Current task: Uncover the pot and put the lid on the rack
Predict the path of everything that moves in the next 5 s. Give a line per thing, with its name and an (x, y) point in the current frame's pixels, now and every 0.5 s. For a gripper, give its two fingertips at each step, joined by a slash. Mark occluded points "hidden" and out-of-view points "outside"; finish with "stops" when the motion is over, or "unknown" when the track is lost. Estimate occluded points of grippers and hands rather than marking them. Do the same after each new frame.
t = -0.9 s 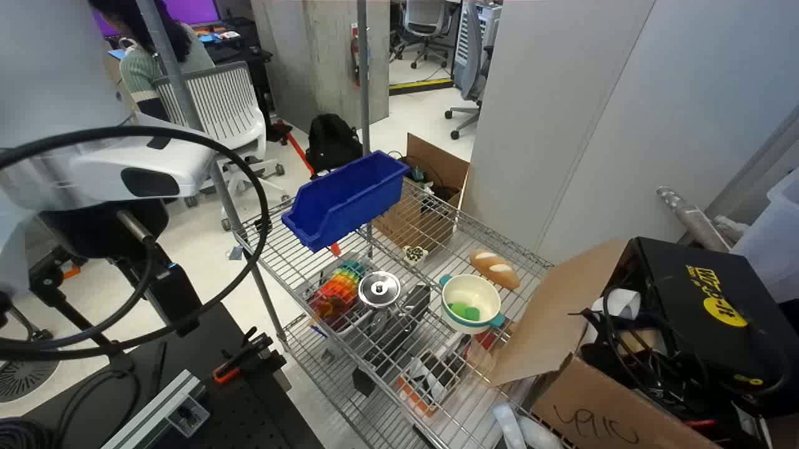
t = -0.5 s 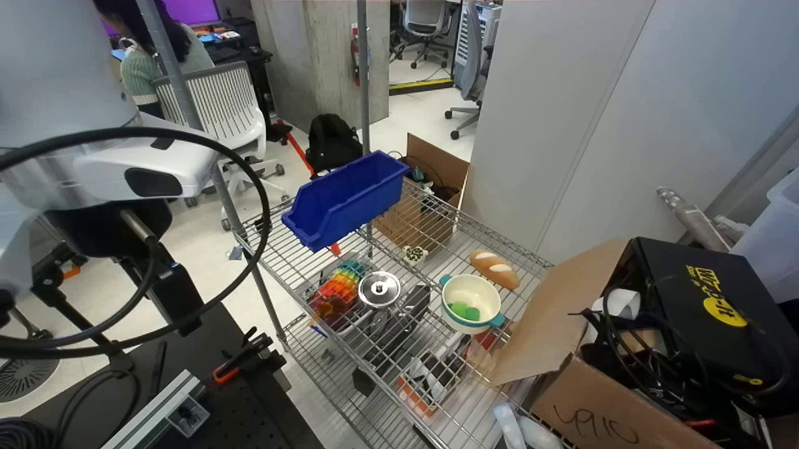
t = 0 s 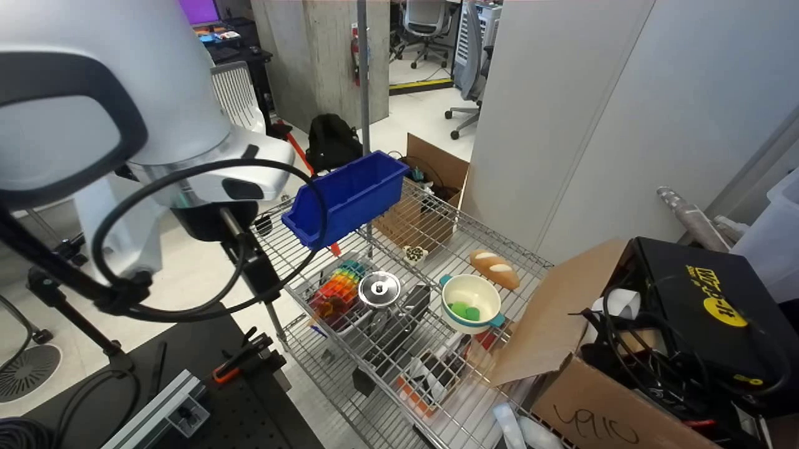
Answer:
round silver pot lid: (378, 288) (378, 288) (378, 288) (378, 288) (378, 288) (379, 290) (382, 287) (385, 275) (387, 263) (383, 252) (378, 248)
gripper: (271, 298)/(242, 258) (344, 282)/(321, 248) (382, 291)/(363, 262) (389, 293)/(372, 268) (389, 292)/(374, 266) (389, 299)/(374, 274) (386, 295)/(378, 281) (387, 287)/(384, 282) (389, 267)/(386, 261) (385, 247)/(382, 242) (379, 250)/(376, 245)

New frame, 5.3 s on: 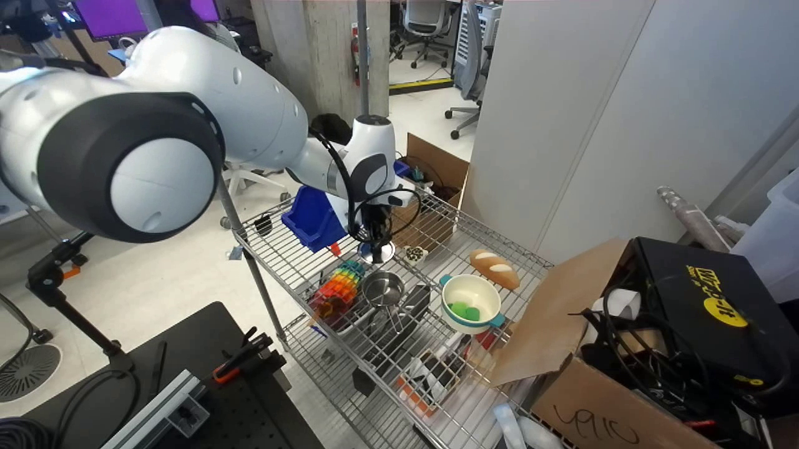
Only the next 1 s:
gripper: (379, 251)/(376, 246) (383, 251)/(375, 238) (381, 239)/(368, 218)

